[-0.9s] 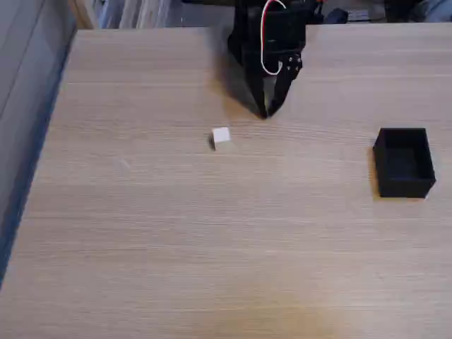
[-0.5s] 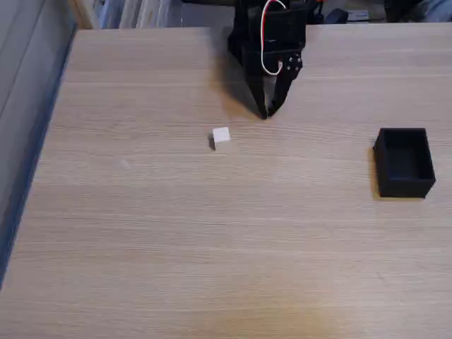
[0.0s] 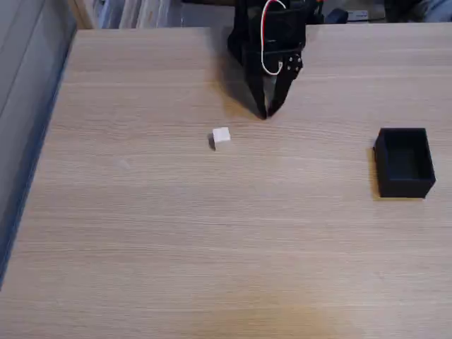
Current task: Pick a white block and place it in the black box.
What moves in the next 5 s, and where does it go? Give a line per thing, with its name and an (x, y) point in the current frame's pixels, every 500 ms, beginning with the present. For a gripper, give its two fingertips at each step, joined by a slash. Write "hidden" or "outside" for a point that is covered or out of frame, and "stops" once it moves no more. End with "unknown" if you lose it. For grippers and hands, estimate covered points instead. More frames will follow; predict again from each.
gripper: (268, 116)/(268, 116) (267, 116)/(267, 116) (267, 116)/(267, 116) (261, 117)/(261, 117) (236, 111)/(245, 110) (210, 107)/(238, 106) (204, 118)/(232, 117) (205, 129)/(233, 126) (212, 138)/(240, 136) (210, 147)/(238, 145) (209, 147)/(220, 146)

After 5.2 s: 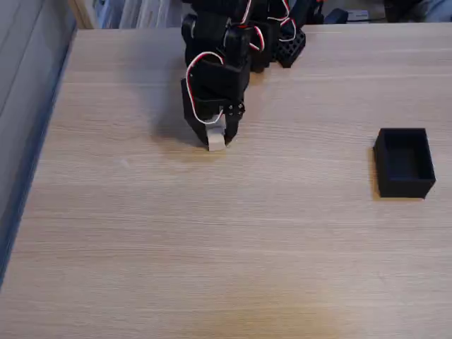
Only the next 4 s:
white block: (216, 139) (266, 143) (347, 126) (398, 123) (414, 132) (411, 140) (405, 150) (402, 157) (401, 157)
gripper: (210, 147)/(221, 146) (256, 152)/(268, 150) (339, 134)/(350, 130) (403, 130)/(412, 124) (417, 143)/(426, 136) (399, 149)/(408, 143) (415, 155)/(426, 147) (402, 143)/(414, 137) (330, 113)/(330, 113)

